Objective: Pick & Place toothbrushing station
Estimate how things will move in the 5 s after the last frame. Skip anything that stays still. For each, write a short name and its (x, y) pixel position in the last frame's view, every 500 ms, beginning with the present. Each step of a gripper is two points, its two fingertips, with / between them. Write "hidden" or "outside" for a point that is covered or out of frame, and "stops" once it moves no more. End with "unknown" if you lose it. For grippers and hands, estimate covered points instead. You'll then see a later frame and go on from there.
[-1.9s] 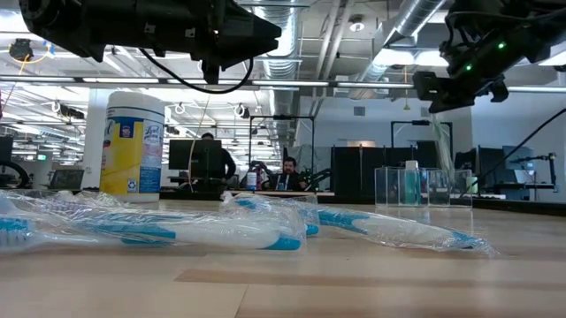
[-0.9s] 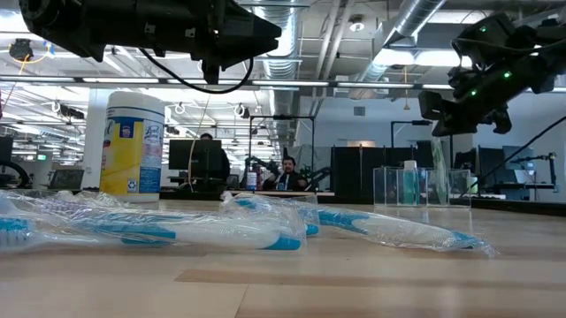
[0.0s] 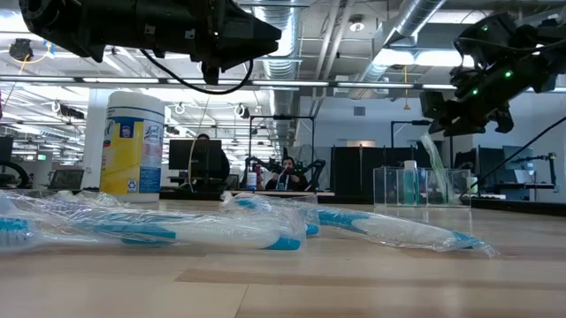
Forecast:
wrapped blue and white toothbrush: (363, 223) (363, 223) (363, 223) (363, 223) (363, 223) (363, 223) (367, 225) (373, 227) (376, 228) (367, 217) (353, 166)
robot's left gripper: (278, 44)/(280, 34) (277, 52)/(279, 42) (263, 93)/(263, 85) (251, 98)/(246, 87) (250, 100)/(245, 89) (245, 149)/(239, 144) (245, 189)/(238, 189) (269, 183)/(258, 185) (265, 200)/(253, 205) (254, 212)/(248, 216) (251, 190)/(249, 190)
robot's right gripper: (429, 131)/(442, 133) (410, 97)/(419, 104) (390, 81)/(392, 89) (382, 85)/(381, 94) (349, 94)/(347, 106) (341, 90)/(338, 102) (343, 94)/(340, 105) stops

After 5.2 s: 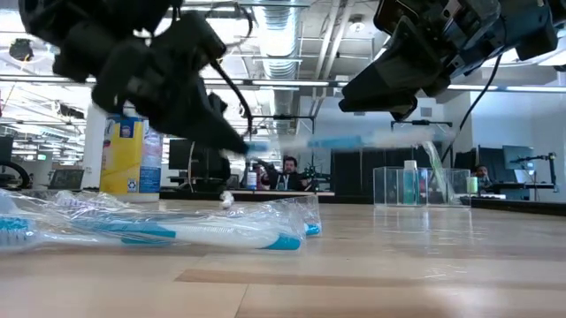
wrapped blue and white toothbrush: (347, 142) (348, 110) (349, 78) (349, 73) (344, 90) (337, 93) (340, 84) (362, 79) (387, 82) (400, 94) (420, 106)
robot's left gripper: (247, 148)/(246, 148) (244, 109)/(244, 108) (257, 88)/(257, 87) (257, 89)/(257, 88) (252, 96)/(251, 95) (255, 87)/(252, 82) (235, 54)/(231, 45) (233, 46)/(229, 36) (234, 39)/(230, 28) stops
robot's right gripper: (343, 94)/(340, 105) (321, 60)/(320, 71) (328, 52)/(327, 65) (333, 72)/(331, 84) (312, 103)/(312, 104) (306, 100)/(306, 101) (310, 101)/(310, 102) (345, 85)/(345, 86) (366, 78)/(367, 79) (382, 88)/(382, 88) (408, 100)/(409, 101)

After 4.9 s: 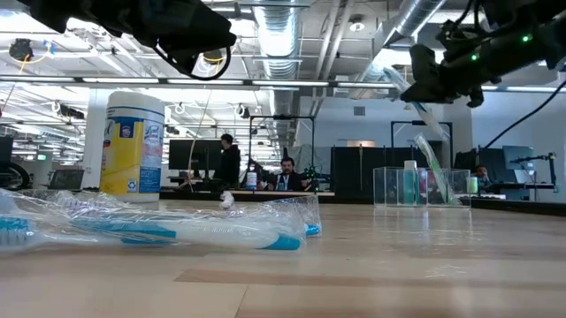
wrapped blue and white toothbrush: (417, 104) (432, 112) (440, 116) (441, 123) (437, 135) (436, 150) (435, 158) (435, 164) stops
robot's right gripper: (403, 98)/(404, 99) (422, 106)/(423, 106) (434, 108)/(435, 108) (433, 112)/(434, 112) (428, 123)/(429, 124) (426, 133)/(427, 133) (424, 135)/(427, 136) (421, 138)/(428, 139) (416, 137)/(430, 139) (418, 132)/(435, 133) (416, 119)/(433, 119)

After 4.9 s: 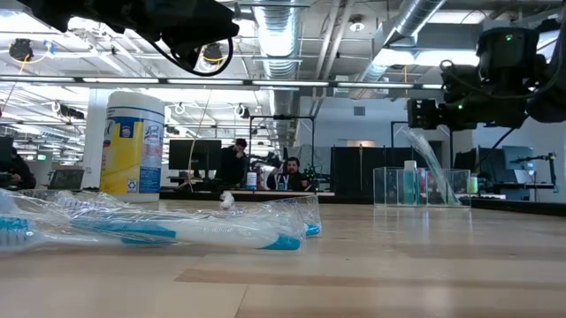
wrapped pale translucent toothbrush: (232, 202) (232, 202) (232, 202) (232, 202) (232, 202) (232, 202) (232, 202) (232, 202) (233, 203) (241, 202) (245, 191)
robot's left gripper: (237, 29)/(232, 18) (241, 61)/(240, 51) (247, 140)/(253, 132) (243, 154)/(250, 147) (237, 179)/(245, 173) (233, 190)/(244, 182) (232, 190)/(245, 181) (226, 197)/(239, 189) (218, 205)/(232, 197) (227, 216)/(237, 211) (228, 210)/(228, 210)
robot's right gripper: (419, 121)/(437, 122) (391, 101)/(406, 102) (357, 80)/(370, 79) (354, 74)/(366, 74) (354, 74)/(366, 74) (354, 74)/(366, 74) (354, 75)/(366, 75) stops

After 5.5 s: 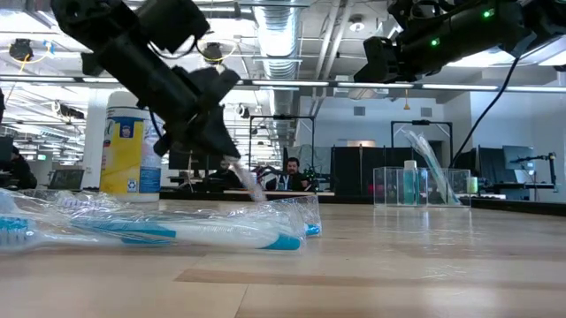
wrapped pale translucent toothbrush: (248, 181) (249, 202) (249, 203) (249, 203) (249, 203) (251, 203) (257, 203) (269, 149) (278, 70) (282, 36) (283, 22)
robot's left gripper: (238, 158)/(238, 158) (240, 150)/(241, 150) (240, 166)/(249, 160) (251, 182)/(264, 175) (254, 190)/(267, 184) (251, 203)/(264, 198) (261, 203)/(264, 202) (275, 154)/(275, 154) (293, 48)/(293, 48) (298, 17)/(298, 17) outside
robot's right gripper: (355, 79)/(364, 79) (347, 76)/(355, 77) (347, 77)/(356, 78) (347, 77)/(356, 78) (348, 78)/(356, 79) (348, 78)/(356, 79) (348, 79)/(356, 80) (344, 78)/(352, 80) (329, 47)/(333, 54) (328, 12)/(329, 24) outside/(329, 14)

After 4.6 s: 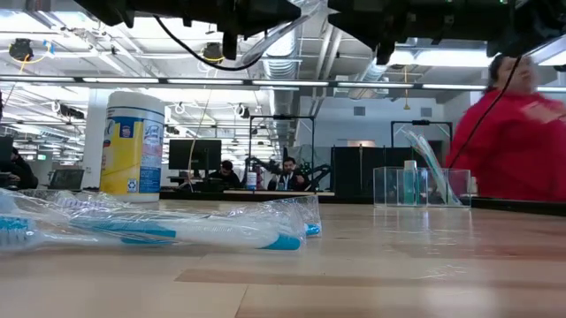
wrapped pale translucent toothbrush: (282, 31) (283, 19) (294, 28) (295, 35) (291, 34) (331, 41) (369, 61) (395, 83) (420, 103) (444, 124) (449, 131)
robot's left gripper: (300, 12)/(300, 12) outside (314, 4)/(314, 4) (314, 4)/(314, 4) (311, 4)/(312, 0) (294, 7)/outside outside outside stops
robot's right gripper: (329, 6)/(329, 19) outside/(329, 8) outside/(329, 6) outside outside (344, 5)/(344, 5) (373, 40)/(373, 40) (397, 68)/(397, 68) (423, 82)/(423, 82) (444, 94)/(444, 94) (447, 100)/(447, 100)

